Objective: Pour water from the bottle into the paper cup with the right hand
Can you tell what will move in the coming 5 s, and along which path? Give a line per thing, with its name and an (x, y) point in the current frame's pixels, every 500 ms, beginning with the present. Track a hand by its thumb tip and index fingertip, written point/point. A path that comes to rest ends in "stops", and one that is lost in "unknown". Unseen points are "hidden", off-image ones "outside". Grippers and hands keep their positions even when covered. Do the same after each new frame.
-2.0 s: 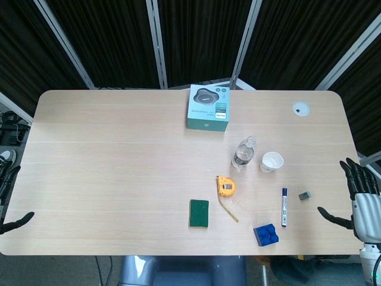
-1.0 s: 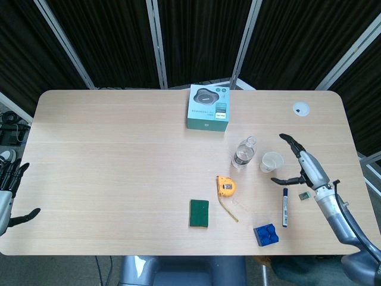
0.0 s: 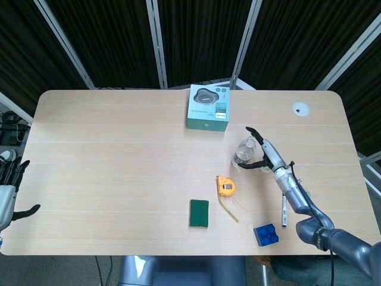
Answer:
clear plastic water bottle: (244, 153) (243, 153) (244, 152) (244, 151) (245, 148) (246, 138) (284, 130) (308, 139) (306, 151) (296, 153) (301, 152)
left robot hand: (40, 206)/(29, 161) (40, 206)/(31, 161) (40, 206)/(30, 161) (41, 206)/(31, 161) (42, 206)/(32, 162) (42, 207)/(33, 162) (45, 208)/(36, 163) (48, 209)/(41, 164) stops
right robot hand: (238, 164)/(246, 127) (232, 161)/(241, 127) (231, 158)/(241, 125) (231, 157)/(239, 130) (233, 152)/(239, 136) (233, 141)/(237, 130) (268, 133)/(273, 122) (294, 145)/(303, 128) (297, 158)/(301, 140) (292, 160)/(291, 141) (293, 160)/(292, 141)

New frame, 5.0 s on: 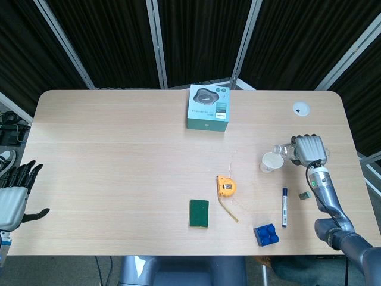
clear plastic water bottle: (301, 152) (306, 155) (313, 157) (315, 155) (316, 155) (317, 154) (318, 154) (315, 152) (308, 139) (278, 138) (244, 145)
right robot hand: (293, 160)/(292, 141) (298, 164)/(295, 144) (304, 166)/(301, 144) (306, 165)/(302, 143) (307, 164)/(303, 143) (309, 164)/(304, 143) (309, 164)/(305, 142) (305, 161)/(304, 140) (295, 145)/(301, 127) (264, 144)/(268, 130) (231, 151)/(238, 134)

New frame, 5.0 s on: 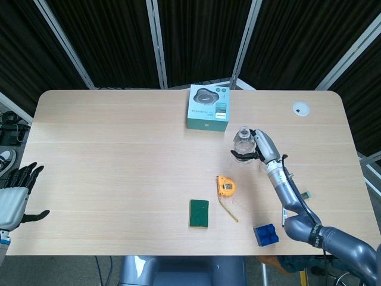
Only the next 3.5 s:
clear plastic water bottle: (244, 145) (236, 151) (234, 155) (236, 158) (239, 162) (240, 166) stops
right robot hand: (231, 151)/(238, 134) (225, 155)/(231, 139) (222, 159)/(229, 142) (225, 162)/(228, 138) (229, 166)/(235, 132) (235, 171)/(241, 133) (246, 176)/(250, 135) (280, 180)/(286, 138)

